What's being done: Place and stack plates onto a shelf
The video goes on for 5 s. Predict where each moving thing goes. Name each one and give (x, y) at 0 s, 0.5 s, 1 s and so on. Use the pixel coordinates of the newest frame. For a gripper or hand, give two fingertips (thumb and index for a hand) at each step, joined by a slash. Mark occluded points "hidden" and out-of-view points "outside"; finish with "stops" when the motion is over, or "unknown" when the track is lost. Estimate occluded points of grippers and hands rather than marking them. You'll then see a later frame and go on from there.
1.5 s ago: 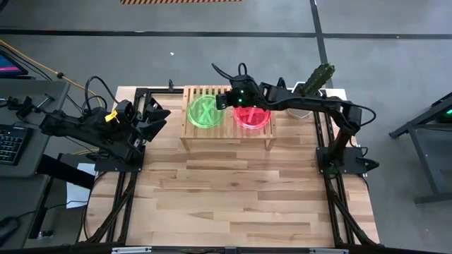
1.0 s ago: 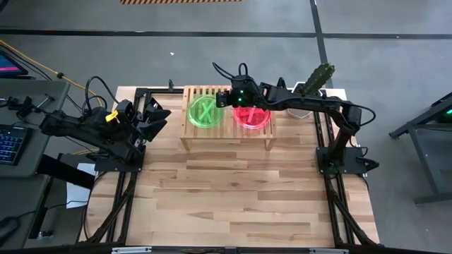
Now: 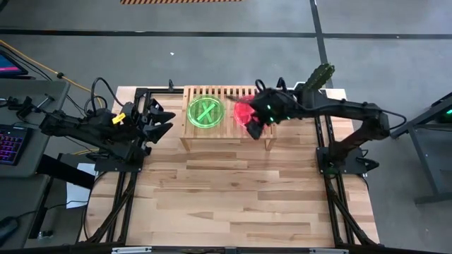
robot's left gripper: (174, 115)/(171, 123) (174, 114)/(171, 122) (174, 112)/(172, 120) (174, 110)/(172, 118) (174, 107)/(173, 115) (174, 105)/(174, 112) (174, 105)/(174, 112) (177, 107)/(176, 114) (178, 108)/(178, 115) (185, 122)/(184, 128) (173, 125)/(173, 125)
robot's right gripper: (244, 125)/(250, 117) (260, 132)/(266, 123) (264, 146)/(267, 141) (264, 144)/(266, 138) (270, 153)/(271, 145) (275, 146)/(274, 146) (275, 146)/(275, 146) (279, 148)/(279, 148) (283, 142)/(283, 142) stops

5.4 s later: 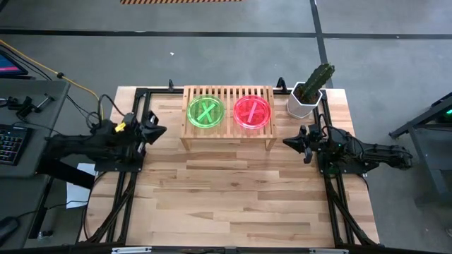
hand on the left: outside outside outside outside outside outside outside outside (13, 214)/(26, 215) (9, 218)/(22, 219) (6, 222)/(19, 224)
robot's left gripper: (166, 129)/(166, 129) (169, 135)/(169, 135) (178, 147)/(178, 147) stops

